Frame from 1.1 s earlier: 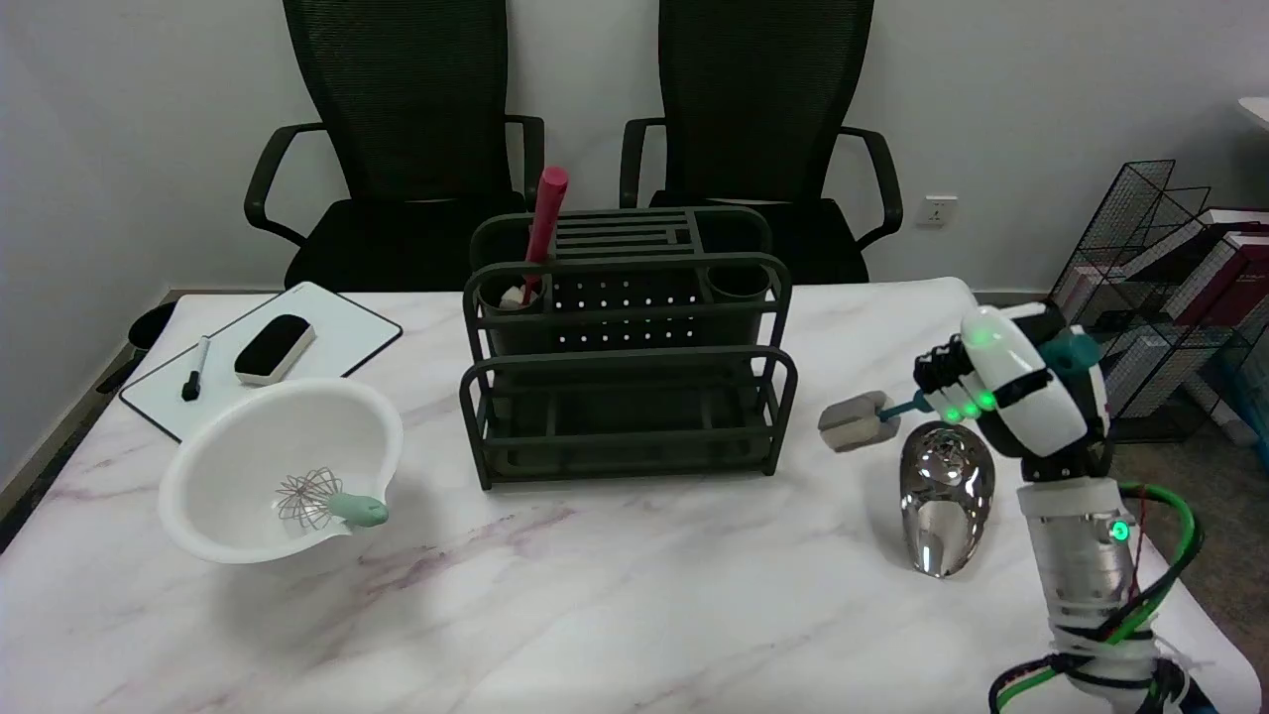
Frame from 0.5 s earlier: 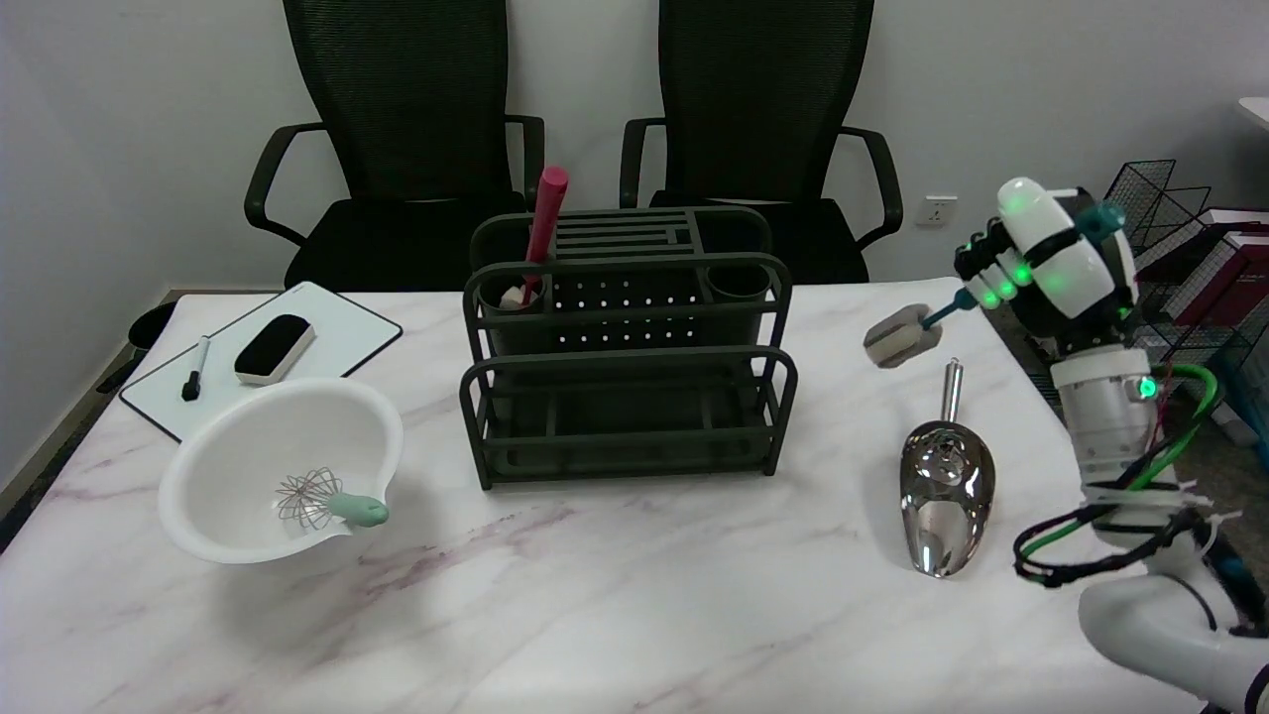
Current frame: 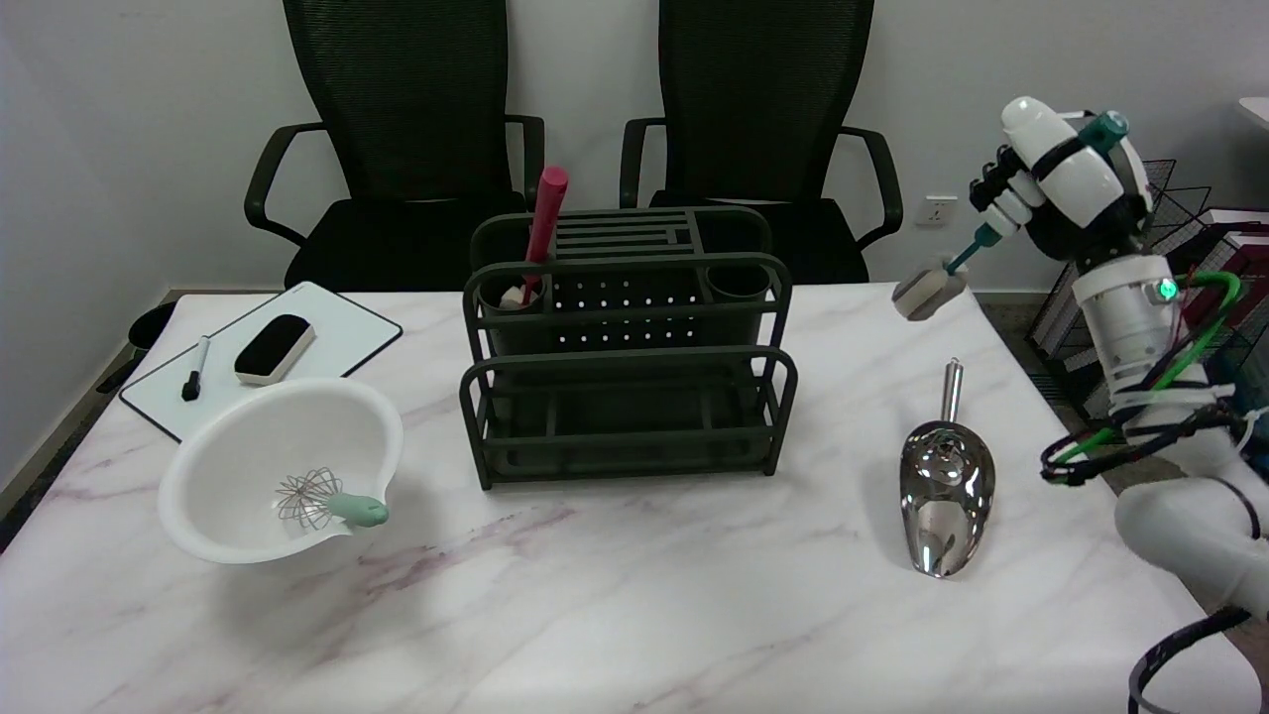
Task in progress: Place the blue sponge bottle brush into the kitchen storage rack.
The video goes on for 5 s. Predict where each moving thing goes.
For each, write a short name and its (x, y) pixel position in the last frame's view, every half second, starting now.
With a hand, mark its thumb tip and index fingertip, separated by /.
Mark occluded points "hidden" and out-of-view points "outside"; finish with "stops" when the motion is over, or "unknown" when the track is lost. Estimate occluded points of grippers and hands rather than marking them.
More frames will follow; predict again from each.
blue sponge bottle brush: (1011, 214) (997, 153) (928, 99) (861, 89) (820, 100) (794, 126) (781, 150) (778, 161) (779, 166) (782, 172) (785, 179)
five-fingered robot hand: (1015, 109)/(1005, 159) (995, 34)/(999, 91) (938, 0)/(936, 36) (857, 0)/(871, 19) (804, 2)/(825, 26) (768, 5)/(794, 51) (752, 27)/(779, 76) (748, 40)/(776, 89) (751, 45)/(777, 93) (753, 55)/(779, 102) (755, 67)/(781, 113)

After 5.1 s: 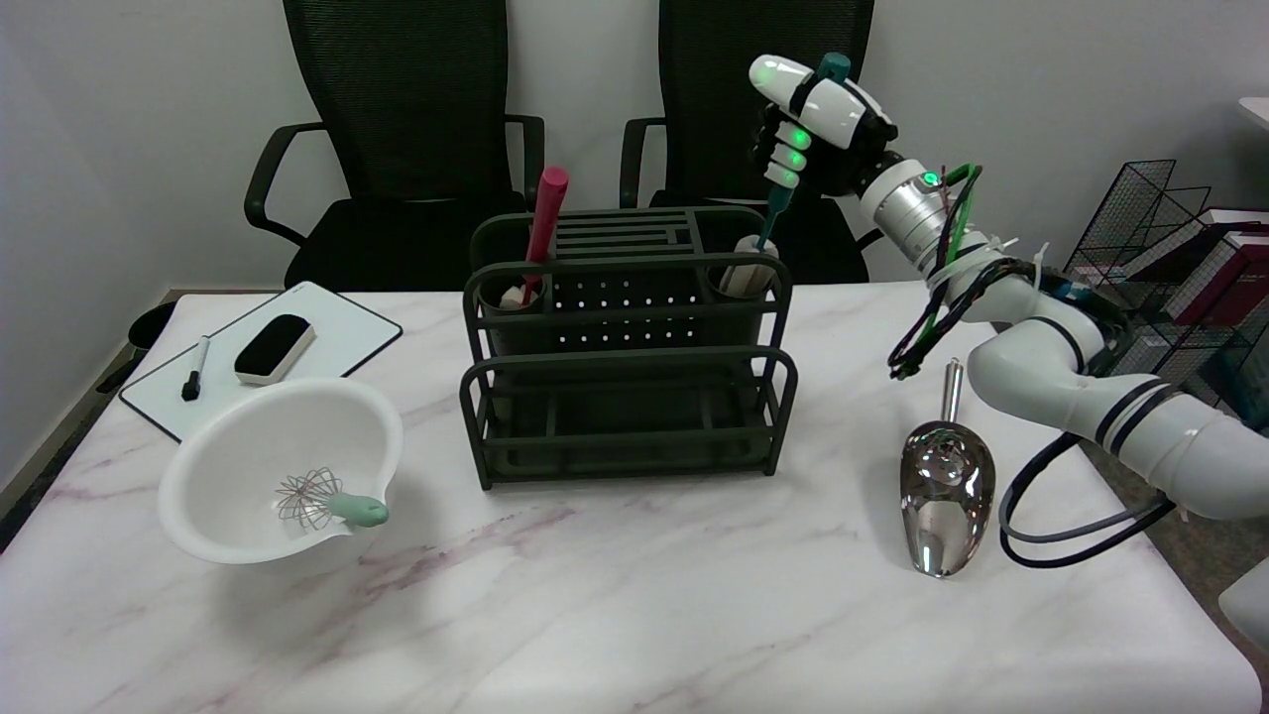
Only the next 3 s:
blue sponge bottle brush: (785, 180) (783, 199) (781, 217) (781, 233) stops
five-fingered robot hand: (755, 69)/(781, 115) (743, 95)/(765, 96) (731, 120)/(749, 77) (732, 134)/(748, 55) (792, 112)/(819, 33) (902, 131)/(932, 76) (1021, 165)/(1009, 204)

